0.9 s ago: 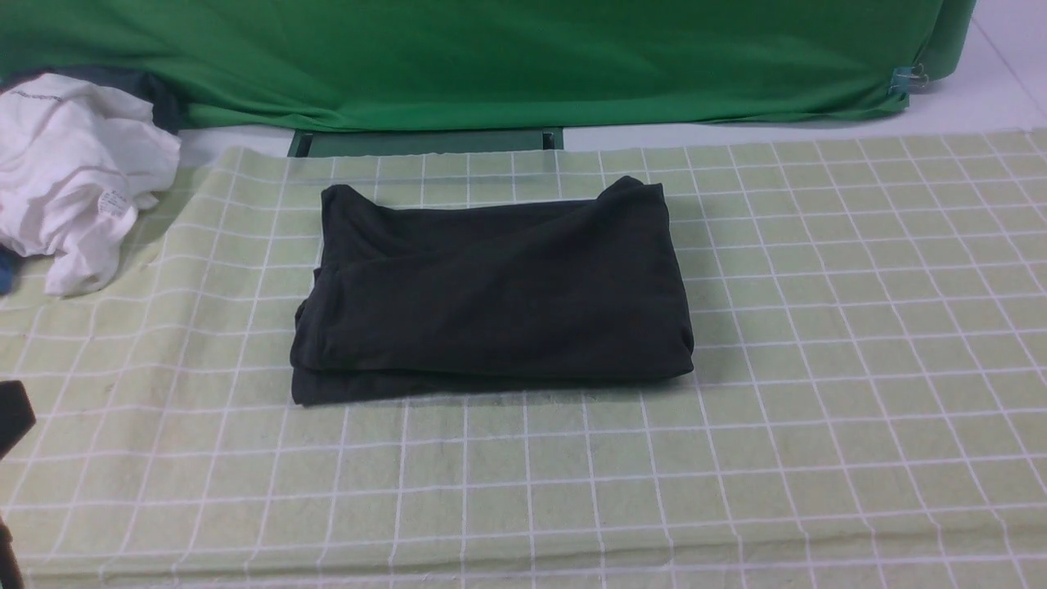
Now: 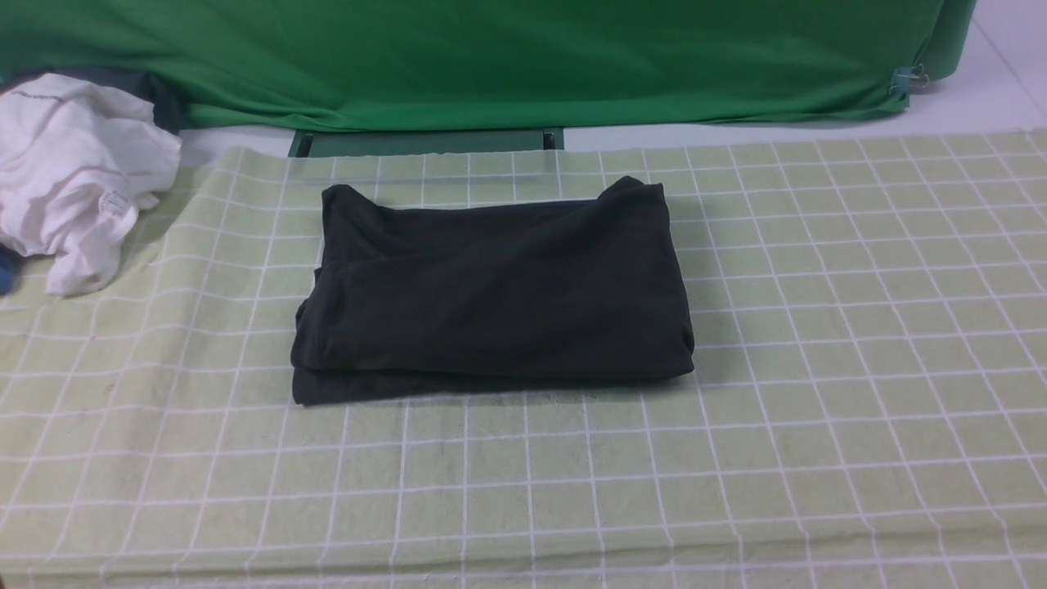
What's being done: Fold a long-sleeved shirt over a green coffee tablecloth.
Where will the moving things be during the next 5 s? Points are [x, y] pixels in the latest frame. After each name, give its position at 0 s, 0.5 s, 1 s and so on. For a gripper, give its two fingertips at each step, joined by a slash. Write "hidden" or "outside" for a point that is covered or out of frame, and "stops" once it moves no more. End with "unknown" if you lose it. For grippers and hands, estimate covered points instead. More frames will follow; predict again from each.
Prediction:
robot's left gripper: outside outside [38, 499]/[40, 500] stops

